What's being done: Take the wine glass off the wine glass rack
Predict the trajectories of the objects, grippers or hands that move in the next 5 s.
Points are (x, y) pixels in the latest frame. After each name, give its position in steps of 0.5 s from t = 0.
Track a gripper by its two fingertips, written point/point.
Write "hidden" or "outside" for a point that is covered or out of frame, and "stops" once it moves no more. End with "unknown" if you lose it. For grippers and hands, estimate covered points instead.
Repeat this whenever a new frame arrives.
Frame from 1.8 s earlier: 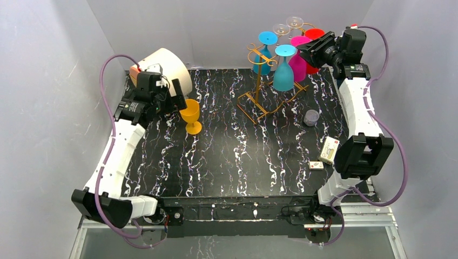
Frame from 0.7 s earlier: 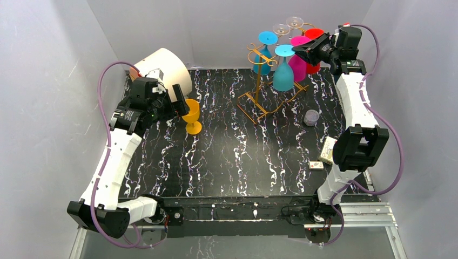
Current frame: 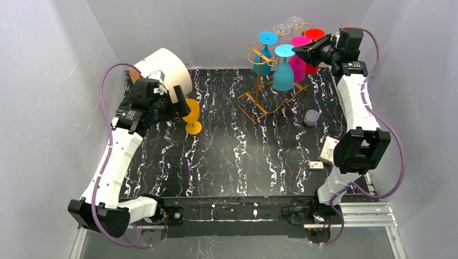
light blue wine glass: (285, 69) (286, 71) (289, 69) (288, 84) (275, 110) (263, 131) (259, 128) (253, 127) (253, 128) (253, 129) (251, 136)
robot's left gripper: (167, 115)/(189, 109) (169, 118)/(191, 112) (171, 118)/(192, 112) (184, 116)/(202, 110) (232, 126)/(242, 123) (251, 123)/(258, 119) (262, 116)/(262, 116) (258, 118)/(259, 118) (259, 120)/(259, 120) (250, 121)/(258, 123) (218, 119)/(237, 117)
robot's right gripper: (294, 49)/(294, 49) (297, 52)/(297, 52) (301, 50)/(301, 50) (301, 65)/(301, 65) (275, 108)/(275, 108) (268, 116)/(268, 116) (266, 114)/(266, 114) (267, 126)/(267, 126) (261, 128)/(261, 128) (261, 131)/(261, 131) (258, 145)/(258, 145)

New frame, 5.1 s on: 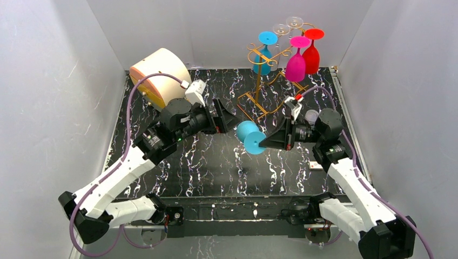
light blue wine glass: (251, 137) (248, 137) (247, 141) (247, 146) (243, 147) (239, 147) (237, 146) (236, 143) (234, 137) (229, 137) (228, 140)
robot's left gripper: (222, 119)/(240, 118) (189, 120)/(210, 115) (202, 123)/(220, 117) (211, 126)/(226, 120) (219, 127)/(228, 123) (227, 132)/(229, 131) (226, 130)/(227, 130) (224, 127)/(225, 126) (220, 121)/(221, 121) (216, 122)/(217, 122) (218, 126)/(219, 127)
robot's right gripper: (258, 143)/(258, 143) (257, 154)/(257, 154) (259, 162)/(259, 162) (260, 167)/(260, 167) (257, 169)/(257, 169) (252, 166)/(252, 166) (253, 165)/(253, 165) (252, 168)/(251, 163) (257, 170)/(256, 146) (259, 118)/(276, 105) (245, 122)/(256, 123)

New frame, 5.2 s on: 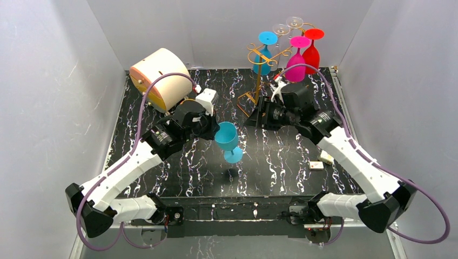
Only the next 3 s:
light blue wine glass: (228, 142) (228, 140) (225, 141) (224, 146) (226, 149) (226, 137) (218, 115)
robot's left gripper: (218, 126)/(219, 126) (217, 124)/(218, 125) (216, 127)/(218, 127) (214, 136)/(221, 137) (212, 138)/(214, 138) (215, 121)/(216, 121) (210, 98)/(211, 98)
robot's right gripper: (244, 123)/(255, 125) (230, 126)/(236, 126) (235, 129)/(236, 129) (236, 133)/(236, 133) (228, 134)/(234, 133) (245, 132)/(261, 132) (262, 131)/(279, 134)

